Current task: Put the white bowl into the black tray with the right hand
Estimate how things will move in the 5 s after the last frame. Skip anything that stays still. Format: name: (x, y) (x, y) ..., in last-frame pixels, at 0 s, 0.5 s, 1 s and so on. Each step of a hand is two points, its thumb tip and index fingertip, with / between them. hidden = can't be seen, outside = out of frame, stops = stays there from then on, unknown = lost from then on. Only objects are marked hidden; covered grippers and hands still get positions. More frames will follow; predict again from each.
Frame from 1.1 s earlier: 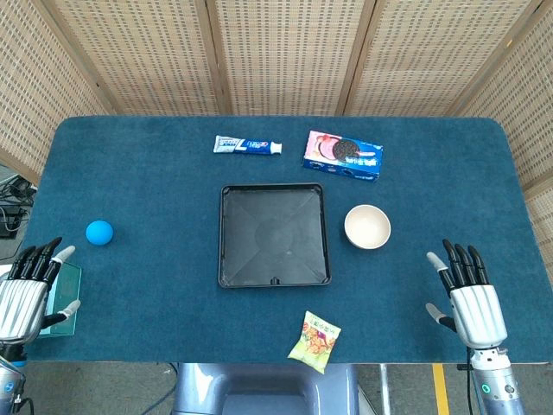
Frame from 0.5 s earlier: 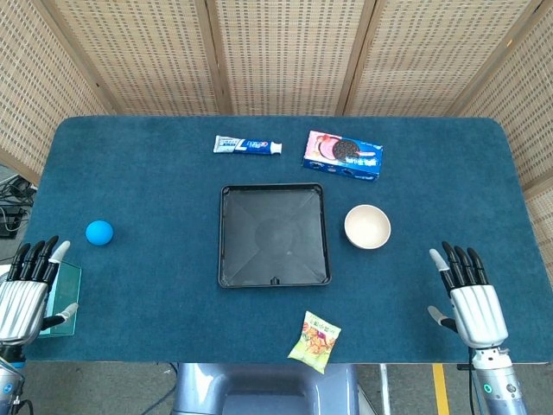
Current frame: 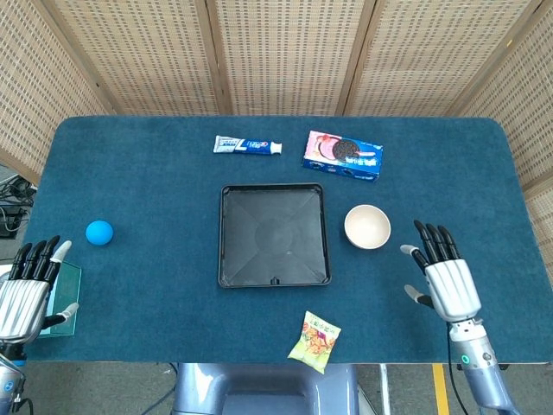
white bowl: (367, 227) (367, 227) (367, 227) (367, 226) (368, 225) (371, 223) (356, 220) (310, 228) (281, 230) (272, 234) (271, 237)
right robot hand: (406, 287)/(402, 248) (373, 260)/(367, 229) (371, 257)/(367, 232) (371, 255)/(370, 234) (367, 249)/(370, 232) (364, 247)/(366, 231) (350, 245)/(350, 229) (308, 254)/(305, 238) (281, 255)/(276, 239) (281, 256)/(267, 231) (317, 251)/(292, 198)

